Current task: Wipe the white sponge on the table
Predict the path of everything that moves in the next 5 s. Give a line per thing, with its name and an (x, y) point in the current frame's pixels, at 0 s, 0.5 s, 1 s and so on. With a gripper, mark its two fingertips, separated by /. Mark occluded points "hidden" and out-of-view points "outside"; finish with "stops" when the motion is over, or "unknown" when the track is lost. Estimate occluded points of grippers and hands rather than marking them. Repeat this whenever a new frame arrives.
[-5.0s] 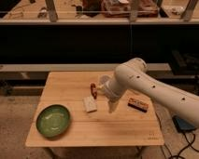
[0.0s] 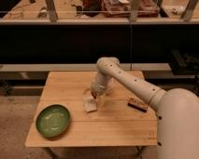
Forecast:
white sponge: (90, 104) (90, 104) (90, 104) (90, 104) (91, 104) (95, 104) (98, 104) (102, 104) (106, 104) (109, 105) (113, 105)
robot's right gripper: (99, 106)/(84, 94) (99, 107)/(84, 96) (98, 109)/(84, 98) (98, 103)/(80, 98) (102, 99)/(84, 98) (97, 100)/(79, 104) (95, 100)/(78, 105) (97, 102)/(80, 107) (100, 103)/(93, 104) (107, 103)/(103, 103) (112, 105)/(108, 105)

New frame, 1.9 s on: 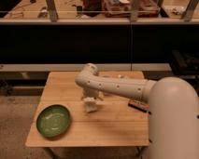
white sponge: (90, 104) (94, 104) (98, 104) (101, 104) (105, 104) (109, 104) (112, 105) (114, 107) (115, 109) (116, 110) (115, 111)
robot's right gripper: (101, 99)/(83, 98) (99, 100)/(81, 102) (94, 100)/(77, 105) (97, 102)/(79, 106) (99, 103)/(89, 105) (106, 103)/(102, 103) (112, 104)/(108, 104) (114, 108)/(110, 108) (114, 108)/(110, 107) (115, 110)/(111, 110) (115, 110)/(111, 110)

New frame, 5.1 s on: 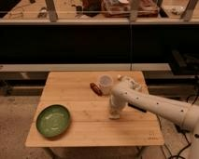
white sponge: (115, 111) (115, 115) (115, 118) (115, 118) (115, 119) (115, 119) (115, 119) (115, 119) (115, 119) (114, 119) (107, 123)
robot's right gripper: (114, 111)/(110, 111) (115, 117)/(110, 117) (115, 118)/(110, 118) (115, 119)/(111, 119) (115, 119)/(111, 119) (115, 119)/(110, 119) (116, 119)/(109, 119) (113, 119)/(112, 119) (113, 119)/(112, 119) (112, 118)/(111, 118) (110, 118)/(109, 118)

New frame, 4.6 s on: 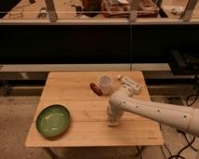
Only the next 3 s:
white sponge: (113, 118) (106, 124) (98, 130) (90, 136) (85, 124) (87, 112) (97, 105)
robot's right gripper: (111, 118)/(110, 118) (110, 119)/(108, 119) (99, 132)/(98, 133) (88, 135)/(87, 135) (83, 122)/(82, 123) (85, 112)/(83, 112) (96, 105)/(94, 105)

